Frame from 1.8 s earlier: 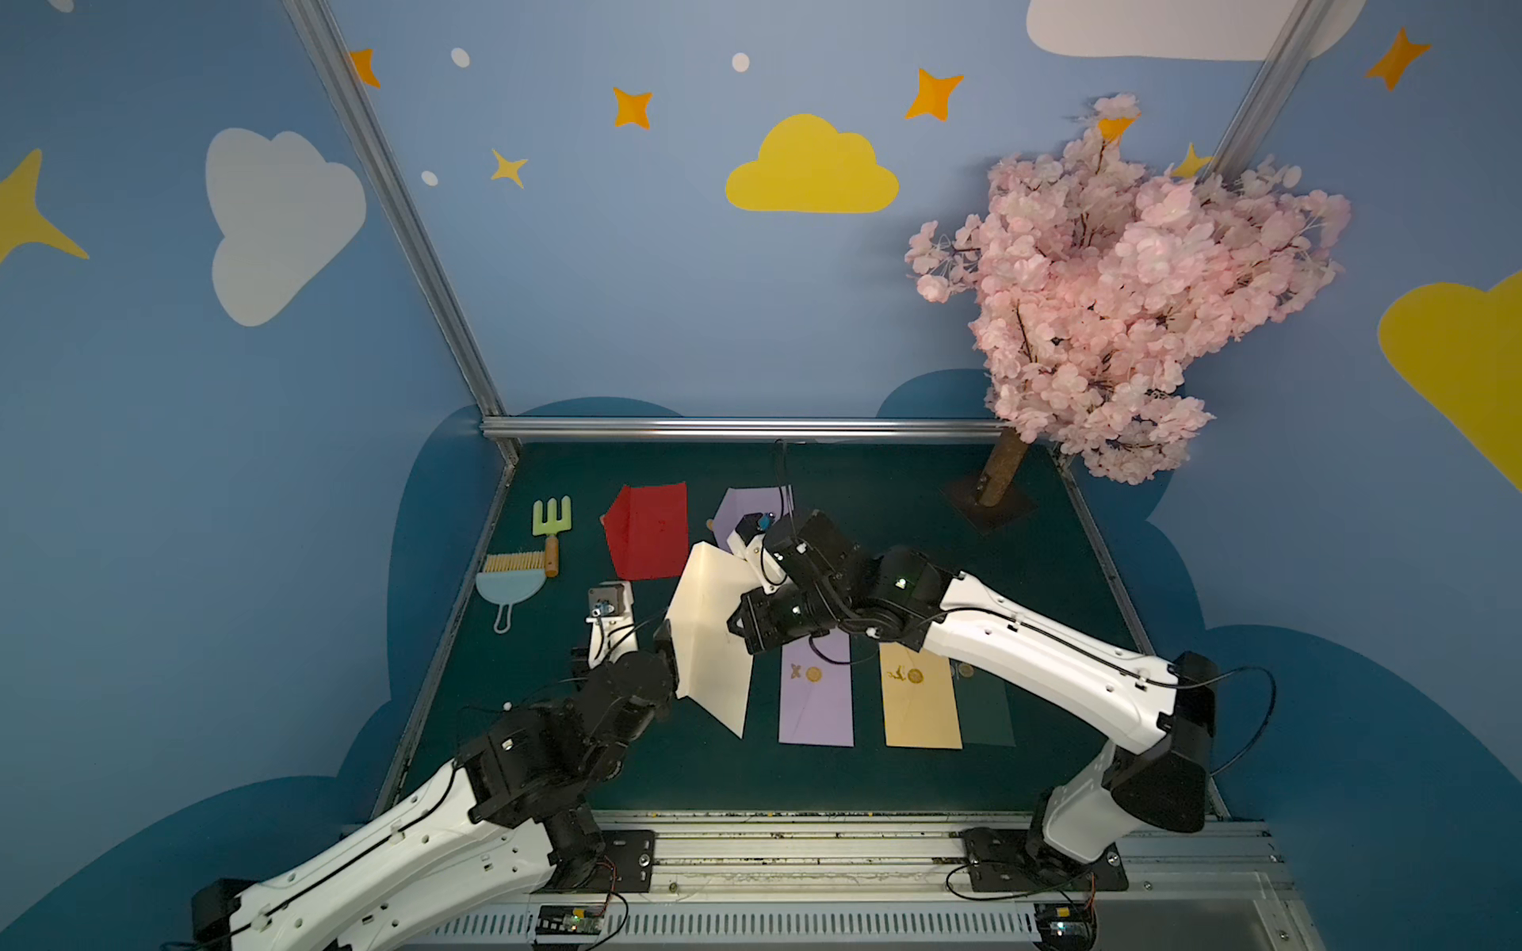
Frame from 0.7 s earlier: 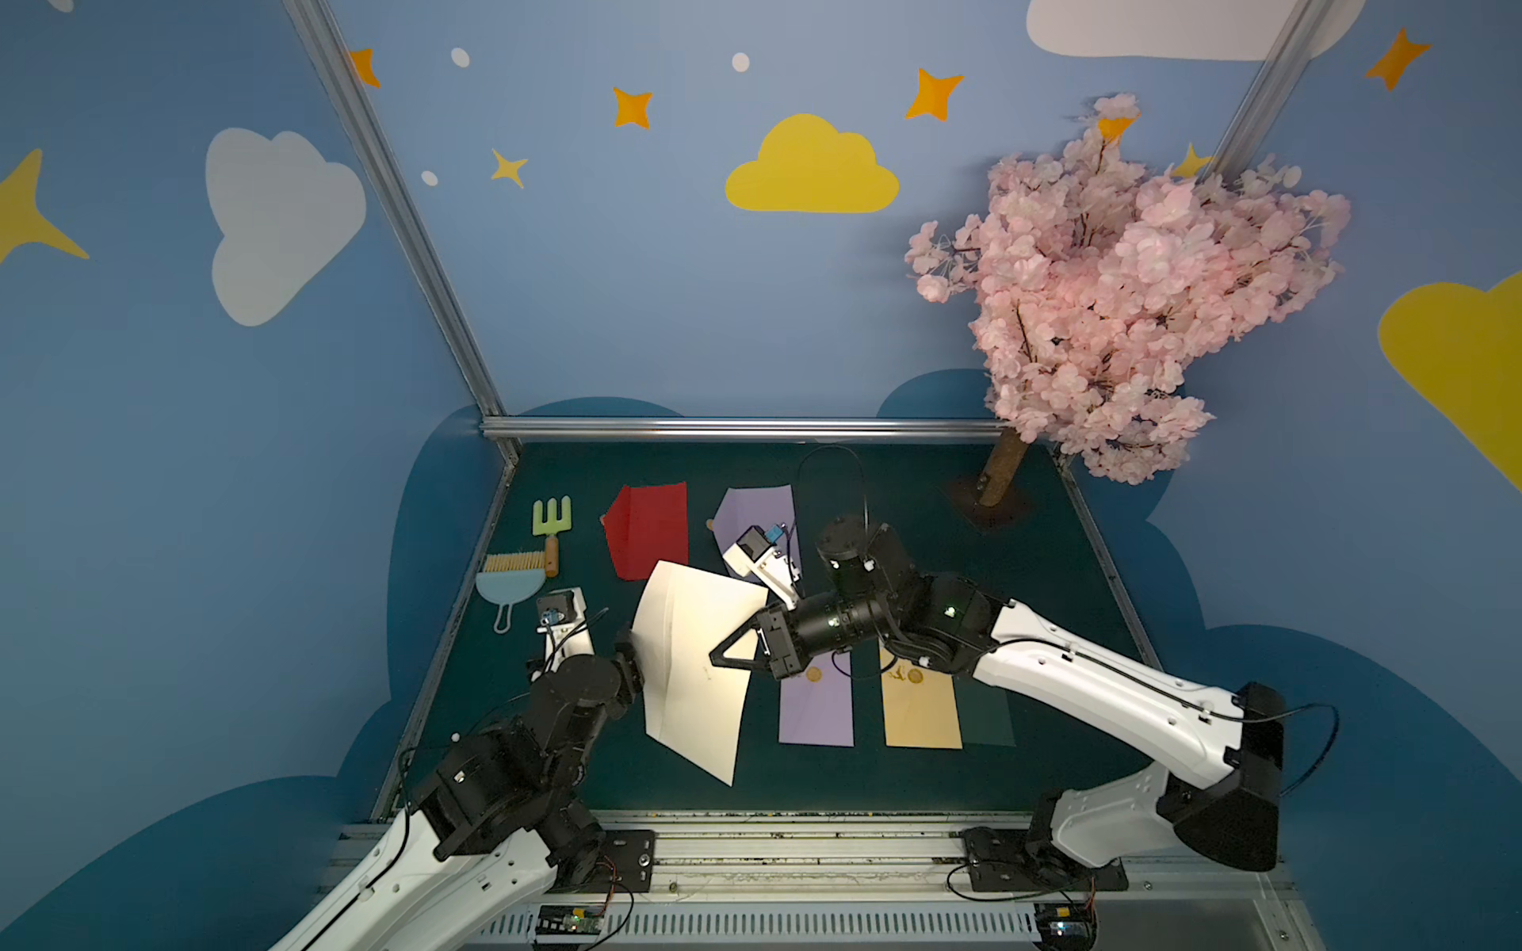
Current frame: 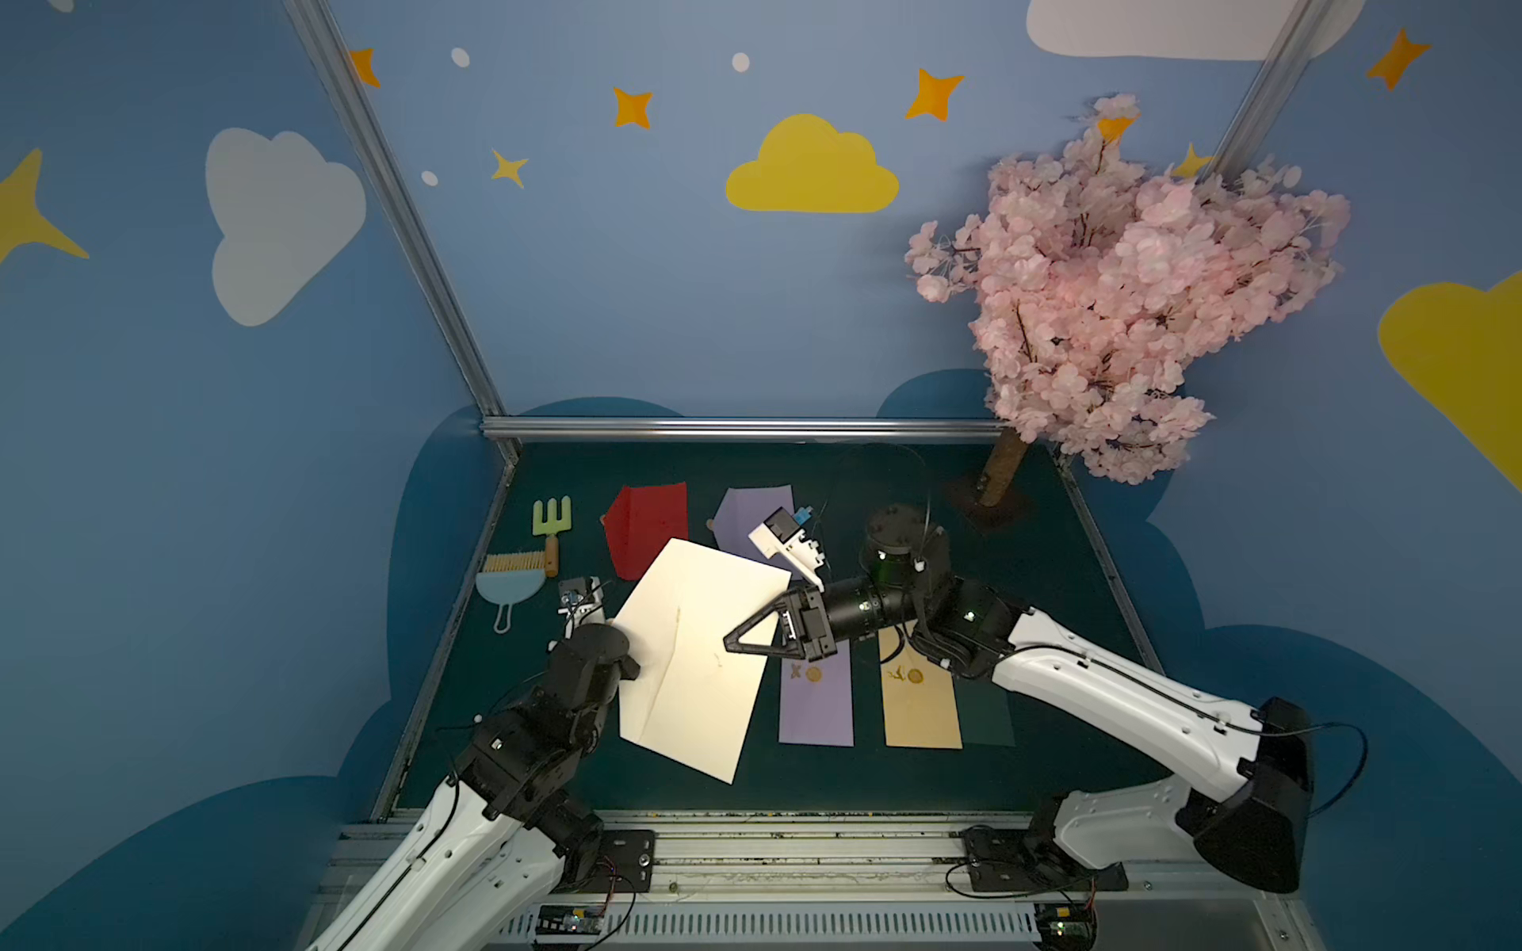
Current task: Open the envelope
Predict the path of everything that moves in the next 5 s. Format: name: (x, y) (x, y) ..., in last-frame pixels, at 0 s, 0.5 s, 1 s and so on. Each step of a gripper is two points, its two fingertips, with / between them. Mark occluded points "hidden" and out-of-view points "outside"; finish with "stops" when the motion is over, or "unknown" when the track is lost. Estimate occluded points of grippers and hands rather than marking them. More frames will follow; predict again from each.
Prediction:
cream envelope: (701, 656) (722, 622) (757, 603) (774, 596) (771, 590) (763, 587) (752, 587) (740, 587) (736, 580) (775, 526) (823, 475)
left gripper: (621, 625)/(623, 632) (636, 615)/(640, 636) (662, 617)/(667, 636) (700, 618)/(699, 632) (719, 617)/(715, 626) (719, 619)/(717, 624) (717, 620)/(715, 625) (713, 621)/(711, 626) (707, 617)/(707, 621) (742, 556)/(742, 561) (800, 493)/(800, 498)
right gripper: (723, 642)/(725, 647) (748, 606)/(751, 611) (781, 586)/(784, 591) (797, 581)/(799, 586) (795, 574)/(798, 579) (787, 574)/(789, 579) (774, 581)/(776, 586) (770, 580)/(775, 587) (802, 565)/(812, 579) (863, 581)/(874, 599) (882, 621)/(897, 637)

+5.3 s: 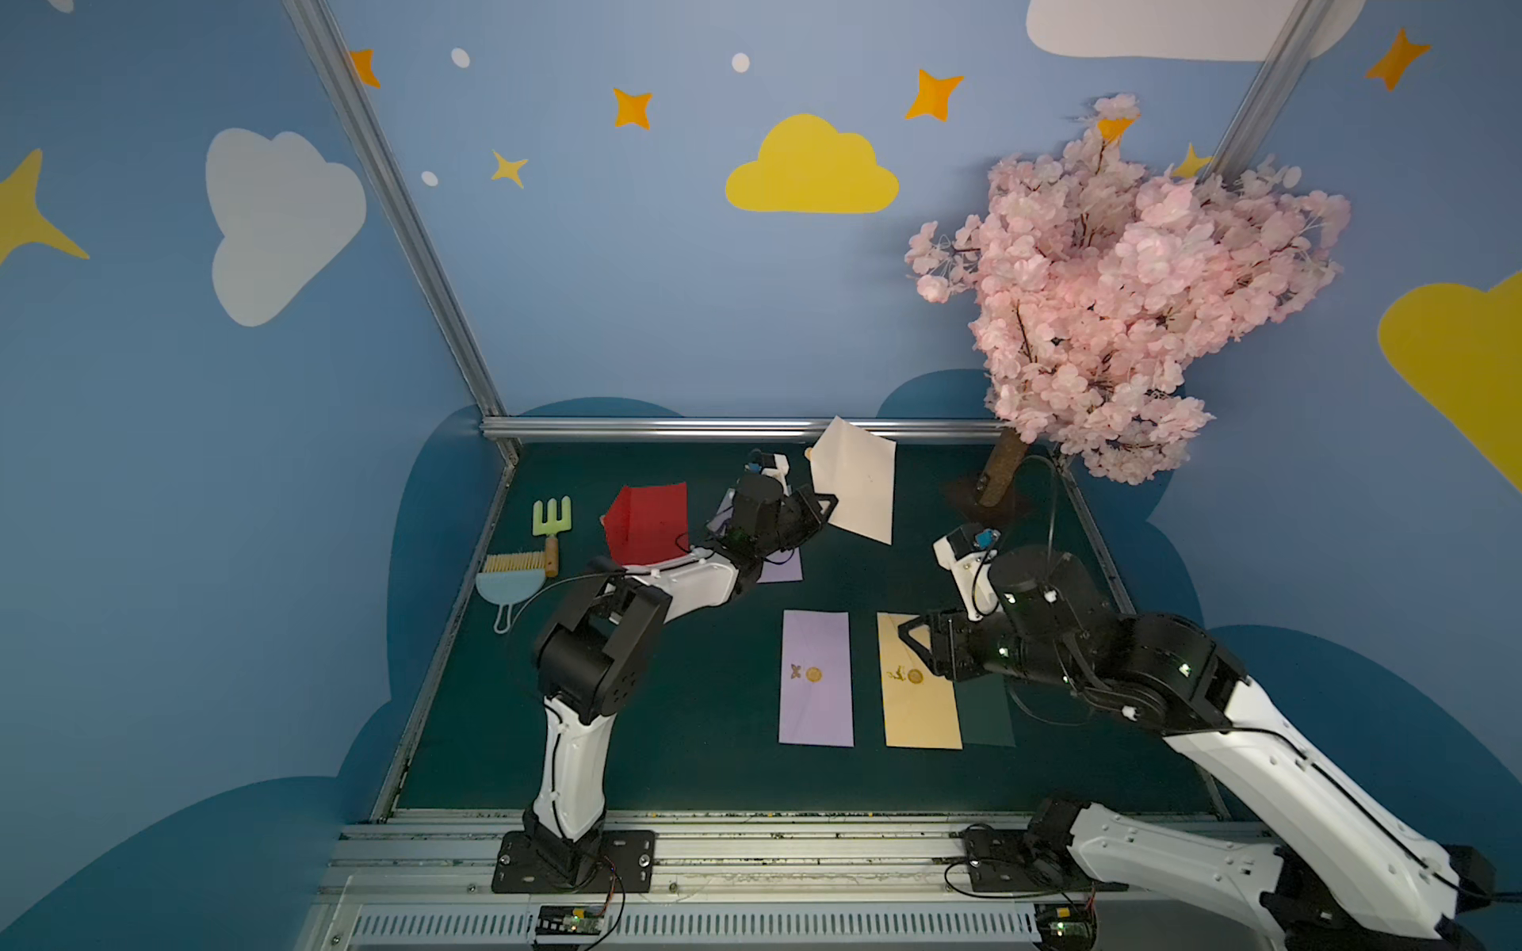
cream envelope: (854, 480) (866, 523) stops
left gripper: (837, 497)/(837, 502) (861, 547)/(861, 552) (863, 552)/(863, 556) (855, 552)/(857, 558) (842, 555)/(848, 567) (828, 563)/(835, 575) (812, 565)/(818, 582) (783, 590)/(786, 610) (745, 631)/(745, 652) (720, 640)/(720, 661) (729, 639)/(728, 660)
right gripper: (897, 628)/(911, 644) (928, 642)/(942, 659) (942, 651)/(954, 668) (940, 651)/(952, 668) (935, 652)/(949, 669) (932, 654)/(947, 670) (890, 649)/(902, 667) (858, 663)/(868, 678) (833, 689)/(840, 700) (809, 698)/(816, 708) (809, 667)/(818, 676)

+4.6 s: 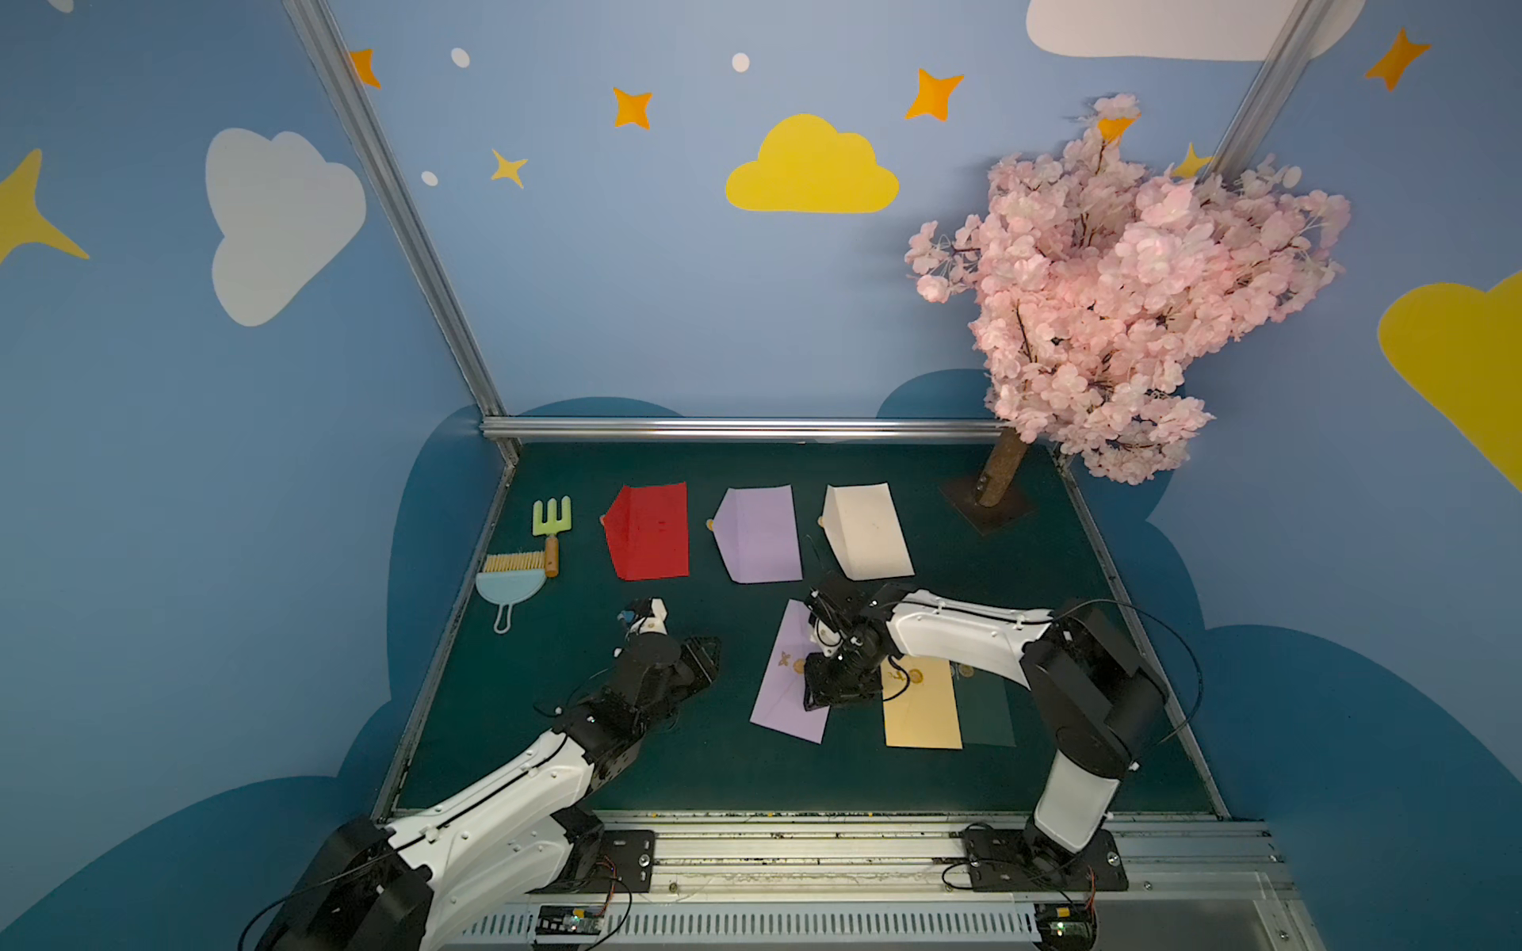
lavender envelope with gold butterfly and seal: (804, 670) (797, 666) (790, 661) (790, 661) (790, 661) (790, 661) (789, 661) (788, 659) (783, 653) (781, 650) (774, 643)
left gripper: (716, 640)/(716, 661) (732, 638)/(731, 660) (749, 637)/(747, 659) (761, 659)/(753, 675) (747, 679)/(738, 693) stops
right gripper: (804, 699)/(811, 708) (810, 659)/(819, 668) (816, 618)/(828, 628) (846, 606)/(856, 616) (844, 604)/(853, 616) (841, 607)/(851, 617) (835, 611)/(847, 620) (827, 609)/(839, 618) (804, 612)/(816, 620) (780, 625)/(792, 630) (764, 618)/(774, 623)

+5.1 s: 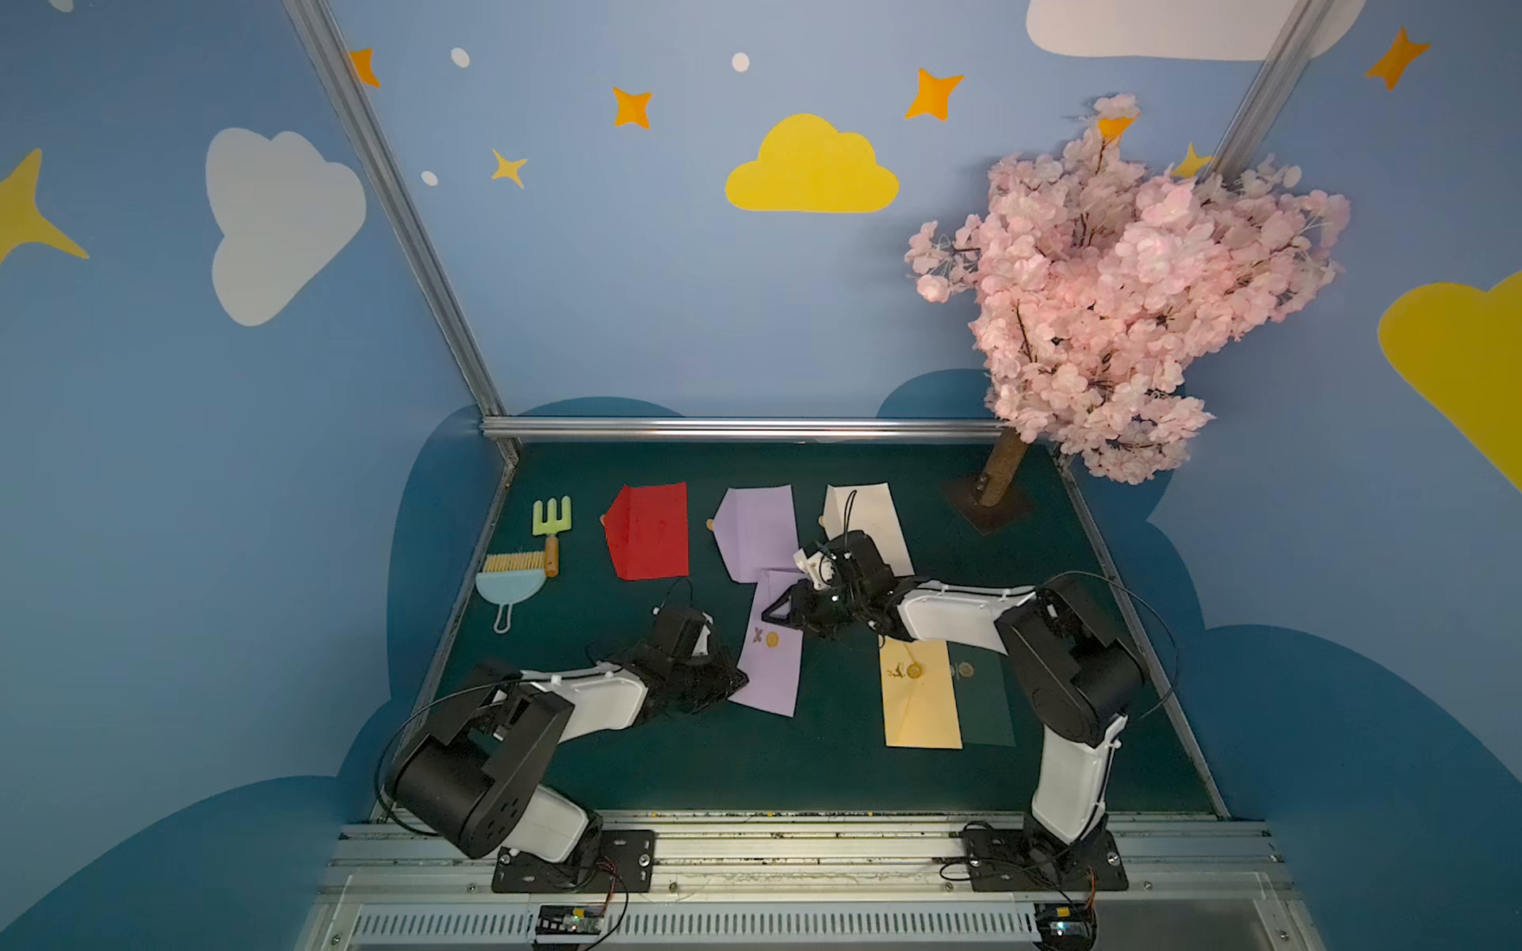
left gripper: (747, 678)/(740, 689) (749, 675)/(742, 687) (751, 675)/(745, 684) (752, 675)/(748, 681) (748, 673)/(744, 681) (731, 661)/(728, 673) (722, 648)/(721, 666) (714, 639)/(721, 658) (719, 634)/(725, 648) (727, 631)/(728, 641) (728, 624)/(728, 632)

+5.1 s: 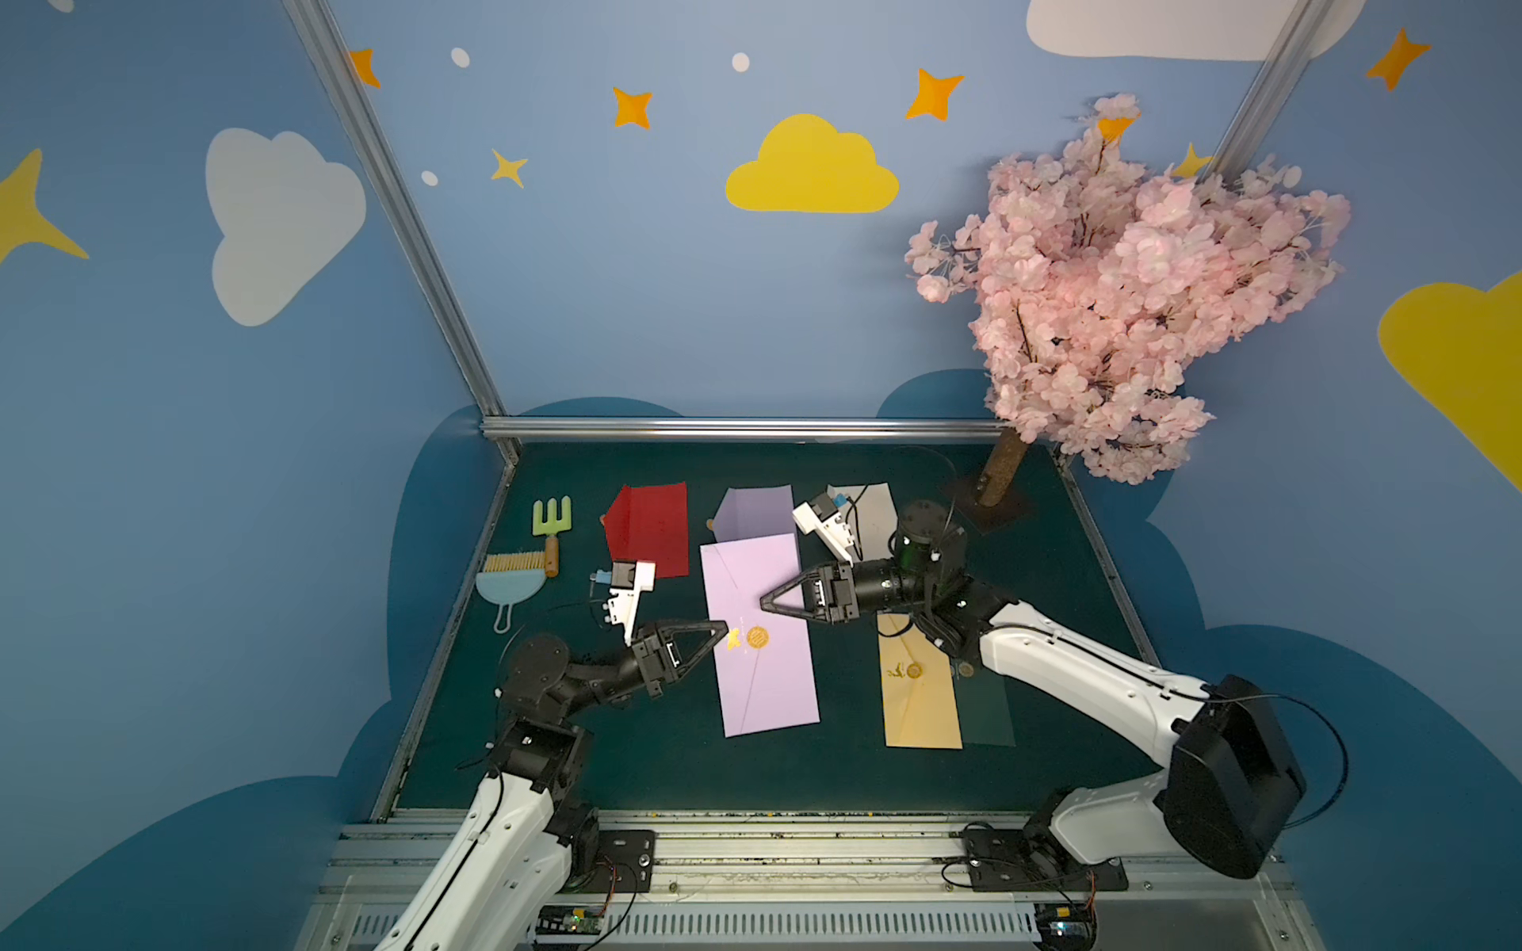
lavender envelope with gold butterfly and seal: (759, 635) (756, 625) (759, 628) (768, 616) (784, 596) (792, 602) (794, 606) (790, 594) (782, 596) stops
left gripper: (728, 623)/(728, 630) (723, 616)/(723, 623) (725, 616)/(725, 623) (721, 606)/(723, 618) (705, 610)/(709, 624) (721, 625)/(732, 632) (740, 640)/(761, 642) (763, 632)/(778, 637) (765, 626)/(778, 633) (758, 621)/(770, 627) (751, 621)/(764, 623)
right gripper: (759, 599)/(761, 604) (766, 599)/(768, 604) (766, 599)/(768, 604) (775, 592)/(778, 597) (787, 574)/(790, 579) (791, 582)/(794, 586) (792, 587)/(794, 592) (787, 575)/(790, 580) (775, 577)/(778, 582) stops

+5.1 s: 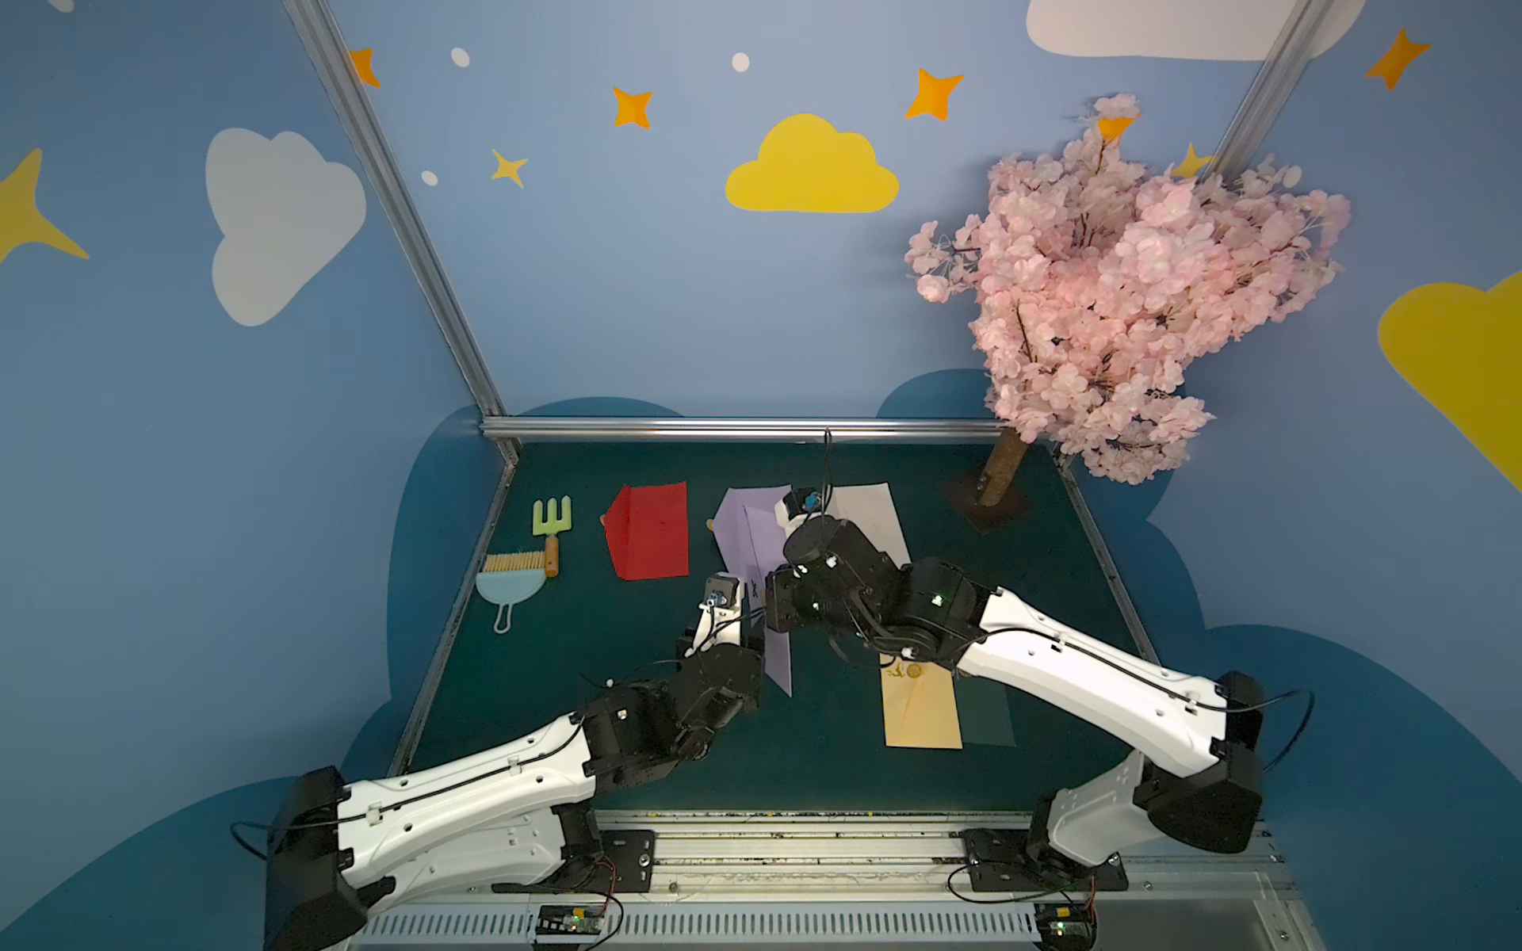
left gripper: (749, 621)/(763, 623) (744, 616)/(756, 618) (735, 613)/(747, 616) (742, 618)/(754, 621) (737, 615)/(749, 617) (733, 611)/(744, 613) stops

